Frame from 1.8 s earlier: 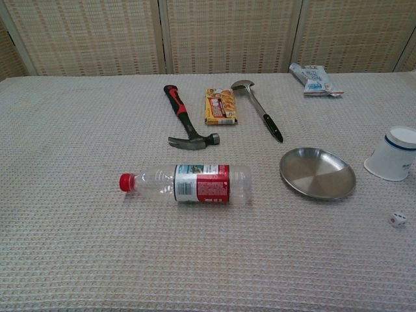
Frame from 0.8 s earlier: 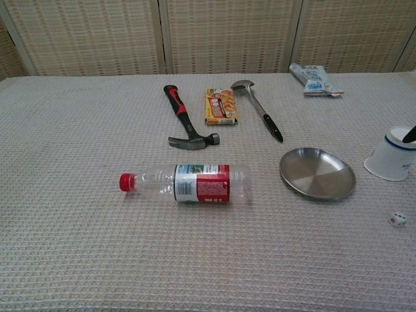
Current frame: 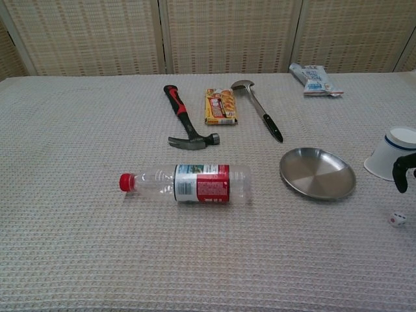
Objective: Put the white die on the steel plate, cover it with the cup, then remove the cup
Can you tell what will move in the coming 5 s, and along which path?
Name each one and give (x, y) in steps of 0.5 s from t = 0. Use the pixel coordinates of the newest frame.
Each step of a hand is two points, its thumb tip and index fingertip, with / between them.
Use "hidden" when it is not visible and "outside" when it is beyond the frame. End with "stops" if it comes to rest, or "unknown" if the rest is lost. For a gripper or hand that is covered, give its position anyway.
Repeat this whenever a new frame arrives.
white die: (398, 219) (398, 219) (398, 219) (398, 219) (398, 221) (398, 221) (397, 220) (381, 190) (350, 164) (330, 181) (330, 181)
black and silver robot hand: (415, 205)/(402, 192) (415, 213)/(404, 197) (415, 220)/(405, 203) (415, 227)/(402, 209) (415, 231)/(392, 211) (411, 232)/(390, 212) (407, 227)/(393, 213) (388, 194)/(379, 183) (356, 168)/(348, 157) (345, 164)/(339, 144) (388, 151)/(360, 94)

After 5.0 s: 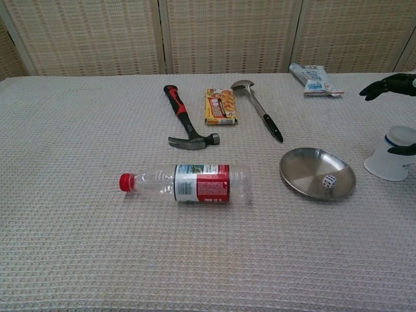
white paper cup: (393, 154) (393, 154) (395, 155) (392, 154) (361, 148) (342, 157) (334, 161) (323, 157) (318, 155) (316, 155) (321, 150)
black and silver robot hand: (388, 151)/(360, 94) (404, 162)/(378, 115) (401, 162)/(386, 126) (394, 160)/(387, 132) (363, 154)/(356, 125) (345, 162)/(337, 134) (332, 168)/(326, 142) (318, 166)/(313, 140) (313, 163)/(309, 138) (311, 163)/(307, 138) (316, 160)/(312, 134)

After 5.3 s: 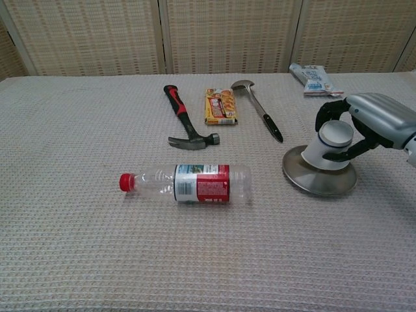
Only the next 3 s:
white paper cup: (328, 146) (304, 161) (343, 129) (391, 149) (403, 159) (393, 162) (393, 162)
black and silver robot hand: (323, 156)/(318, 131) (300, 166)/(296, 140) (336, 141)/(332, 112) (388, 161)/(383, 131) (405, 170)/(394, 133) (410, 174)/(388, 110) outside

